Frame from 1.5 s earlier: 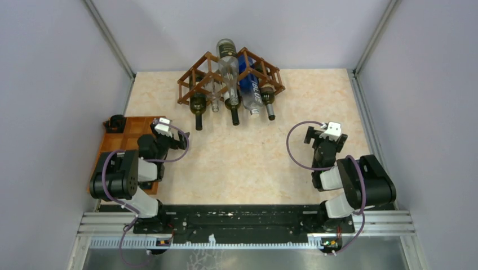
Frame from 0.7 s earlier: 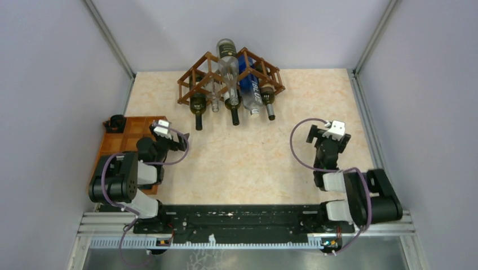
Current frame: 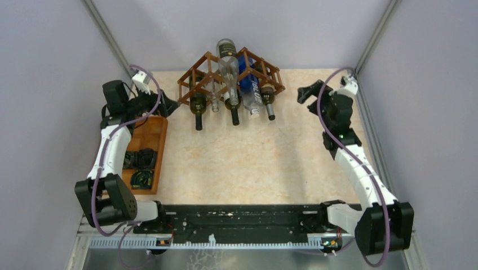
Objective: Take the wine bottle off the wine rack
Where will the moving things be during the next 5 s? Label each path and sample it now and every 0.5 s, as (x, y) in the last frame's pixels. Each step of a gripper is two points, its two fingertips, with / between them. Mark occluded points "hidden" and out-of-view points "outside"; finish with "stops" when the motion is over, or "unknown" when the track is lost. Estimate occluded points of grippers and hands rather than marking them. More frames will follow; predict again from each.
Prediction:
large clear glass bottle: (229, 69) (229, 69) (229, 69) (229, 69) (229, 69) (229, 68) (229, 71) (229, 83) (229, 101) (214, 125) (204, 146)
robot's left gripper: (163, 98)/(179, 103) (160, 99)/(176, 101) (162, 106)/(177, 106) (163, 109)/(178, 110) (164, 110)/(178, 112) (164, 110)/(179, 113) (163, 110)/(178, 115) (165, 107)/(179, 117) (175, 104)/(185, 125) (186, 110)/(190, 135) (187, 125)/(186, 148)
robot's right gripper: (299, 89)/(317, 99) (236, 79)/(257, 80) (222, 90)/(241, 89) (222, 94)/(236, 93) (220, 90)/(234, 89) (223, 88)/(233, 88) (223, 89)/(232, 89) (228, 102)/(237, 103) (231, 123)/(238, 124) (222, 145)/(228, 145) (213, 164)/(218, 163)

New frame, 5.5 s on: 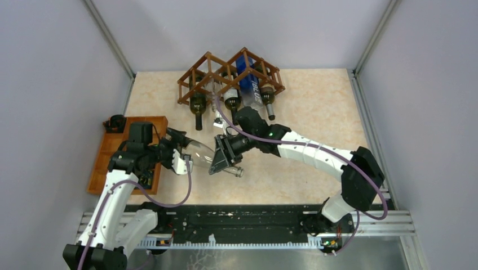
large clear glass bottle: (201, 153) (202, 141) (202, 130) (203, 120) (200, 124) (227, 136) (276, 122) (297, 117) (299, 104) stops
robot's left gripper: (186, 134)/(183, 155) (185, 137)/(185, 158) (187, 132)/(194, 152) (191, 129)/(199, 148) (192, 132)/(200, 151) (191, 119)/(200, 139) (190, 120)/(200, 138) (188, 118)/(200, 135) stops
robot's right gripper: (210, 173)/(214, 171) (209, 146)/(224, 140) (226, 115)/(243, 109) (206, 115)/(223, 108) (200, 100)/(206, 99) (221, 110)/(229, 107) (275, 95)/(283, 94) (301, 91)/(310, 92) (302, 80)/(310, 81) (303, 82)/(311, 83) (298, 70)/(321, 75)

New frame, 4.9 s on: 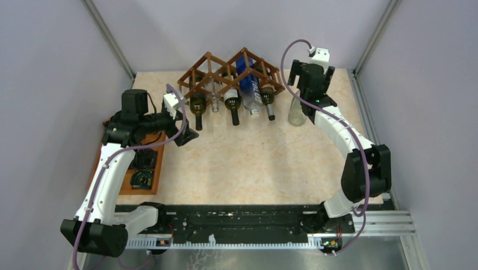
blue square bottle: (249, 84) (249, 84) (249, 84) (249, 84) (249, 84) (249, 85) (249, 86) (255, 103) (262, 126) (244, 141) (214, 149)
robot's left gripper: (186, 118)/(199, 134) (186, 116)/(199, 132) (186, 115)/(199, 131) (185, 114)/(198, 130) (185, 113)/(198, 130) (185, 113)/(198, 130) (185, 114)/(197, 131) (184, 115)/(197, 134) (186, 118)/(196, 140) (188, 123)/(193, 147) (189, 130)/(190, 153)
robot's right gripper: (297, 74)/(320, 78) (295, 42)/(322, 49) (250, 74)/(272, 76) (243, 91)/(263, 93) (243, 96)/(261, 100) (240, 98)/(256, 103) (241, 100)/(251, 104) (248, 115)/(258, 119) (259, 142)/(269, 146) (242, 158)/(253, 158) (216, 168)/(226, 165)

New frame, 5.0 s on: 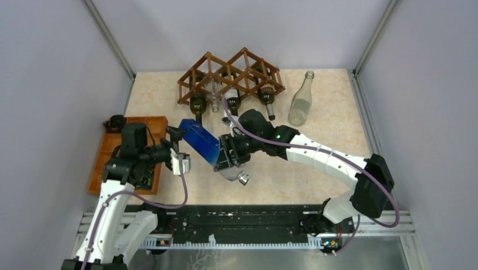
blue square bottle: (212, 150) (197, 162) (201, 158) (205, 154) (205, 135) (202, 115) (200, 113) (199, 113) (199, 113) (229, 127) (273, 119)
robot's left gripper: (189, 130)/(189, 154) (190, 135)/(187, 157) (189, 142)/(185, 157) (187, 143)/(187, 159) (188, 133)/(192, 150) (193, 127)/(200, 141) (193, 126)/(200, 140) (193, 126)/(200, 140) (192, 126)/(199, 139) (191, 117)/(201, 138) (189, 113)/(201, 133)
robot's right gripper: (215, 169)/(225, 165) (205, 180)/(214, 174) (204, 183)/(213, 175) (201, 152)/(217, 142) (230, 107)/(250, 101) (228, 106)/(245, 100) (199, 122)/(218, 116) (188, 109)/(208, 104) (189, 104)/(205, 101) (218, 113)/(232, 109) (268, 108)/(283, 106)

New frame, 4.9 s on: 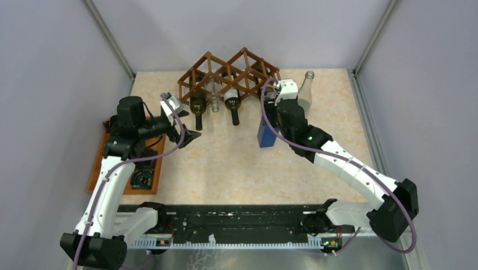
blue square bottle: (270, 119) (291, 115) (296, 113) (298, 112) stops
robot's right gripper: (264, 109)/(279, 107) (287, 102)/(302, 102) (294, 100)/(309, 101) (297, 100)/(312, 102) (296, 101)/(310, 103) (293, 90)/(316, 96) (282, 73)/(307, 77) (249, 97)/(264, 96) (256, 109)/(271, 108) (263, 110)/(276, 109) (265, 112)/(273, 112)

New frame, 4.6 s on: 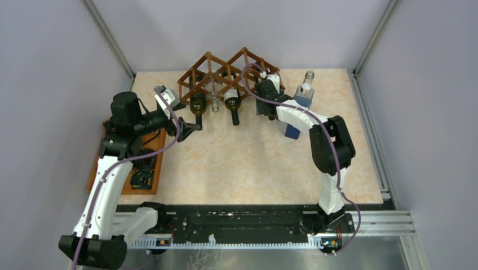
dark wine bottle with silver neck: (266, 90) (266, 92) (266, 94) (266, 97) (266, 109) (266, 112) (266, 113) (266, 111) stops
robot's right gripper: (263, 111)/(276, 110) (265, 112)/(271, 111) (264, 111)/(270, 111) (266, 118)/(272, 118) (264, 129)/(270, 129) (263, 132)/(269, 133) (263, 137)/(269, 137) (257, 129)/(272, 130) (258, 122)/(272, 123) (259, 127)/(271, 128) (262, 128)/(267, 129)

